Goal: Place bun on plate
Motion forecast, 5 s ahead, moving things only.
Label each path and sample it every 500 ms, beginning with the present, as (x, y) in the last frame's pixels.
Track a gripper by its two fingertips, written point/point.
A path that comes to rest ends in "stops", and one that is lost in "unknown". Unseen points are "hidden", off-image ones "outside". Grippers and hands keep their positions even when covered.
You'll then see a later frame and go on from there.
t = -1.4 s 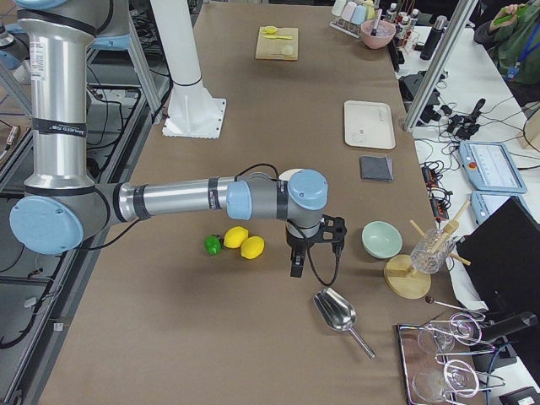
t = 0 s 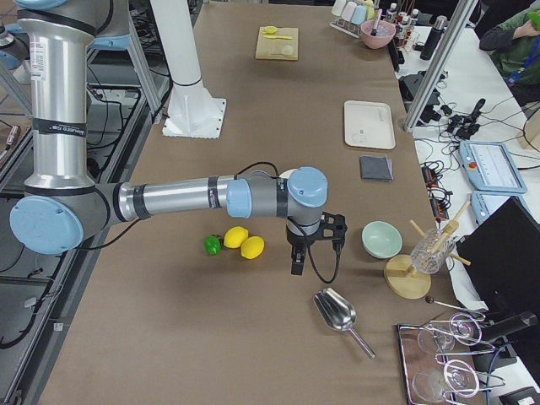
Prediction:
robot's right gripper: (299, 241)/(296, 270) (299, 242)/(296, 270) (298, 242)/(296, 271) (298, 242)/(296, 270) (298, 242)/(296, 270) (299, 242)/(296, 270) (304, 233)/(303, 261) (316, 203)/(319, 230) (321, 182)/(326, 206) (317, 180)/(319, 201) (306, 195)/(308, 216)

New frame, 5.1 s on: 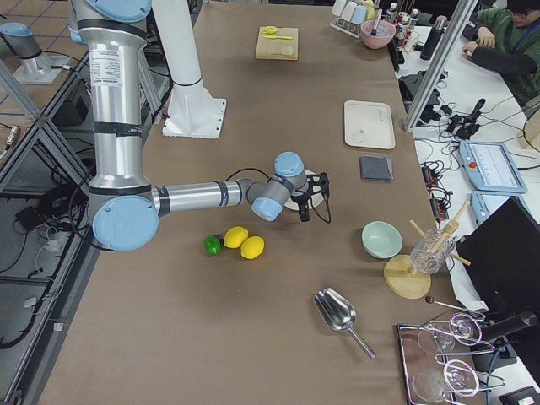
round cream plate: (299, 190) (299, 189) (299, 188) (302, 171) (308, 140) (301, 115) (298, 111) (297, 114) stops
robot's left gripper: outside outside outside outside outside outside outside/(320, 1) outside/(320, 1) outside/(321, 5) (311, 19)/(311, 24) (300, 34)/(299, 40)
robot's right gripper: (305, 196)/(307, 217) (300, 198)/(302, 215) (301, 206)/(301, 209) (301, 198)/(301, 199) (306, 160)/(306, 160) (300, 130)/(300, 131) (298, 123)/(298, 124) (295, 125)/(295, 126) (299, 110)/(298, 124) (313, 114)/(312, 132) (315, 118)/(315, 137)

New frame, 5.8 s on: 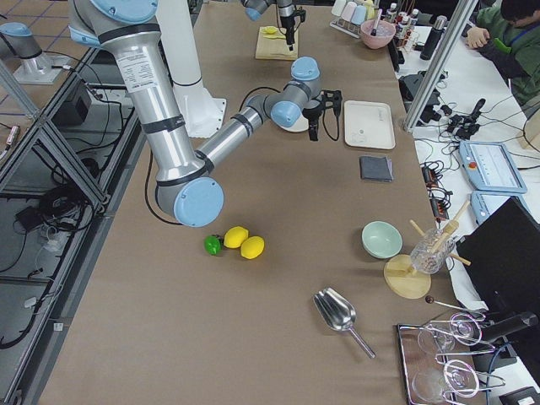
pale round bun: (287, 50) (287, 50) (287, 50) (288, 49) (288, 48) (296, 52) (309, 59) hidden hidden hidden hidden
robot's left gripper: (291, 42)/(290, 49) (287, 42)/(286, 48) (287, 44)/(285, 49) (286, 46)/(285, 49) (287, 46)/(286, 48) (293, 48)/(292, 50) (307, 55)/(307, 58) (306, 72)/(307, 76) (290, 97)/(291, 101) (291, 109)/(292, 113) (289, 110)/(290, 116)

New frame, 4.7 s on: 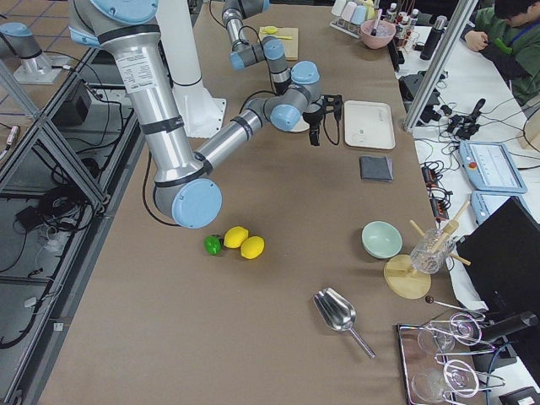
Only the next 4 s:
robot's left gripper: (291, 110)/(291, 115) (289, 107)/(290, 116) (303, 86)/(305, 96) (327, 62)/(328, 73) (332, 40)/(332, 52) outside/(326, 9) outside outside outside
robot's right gripper: (318, 125)/(317, 144) (318, 125)/(317, 144) (316, 126)/(315, 146) (313, 155)/(311, 176) (313, 209)/(314, 234) (304, 239)/(306, 268) (308, 238)/(310, 267) stops

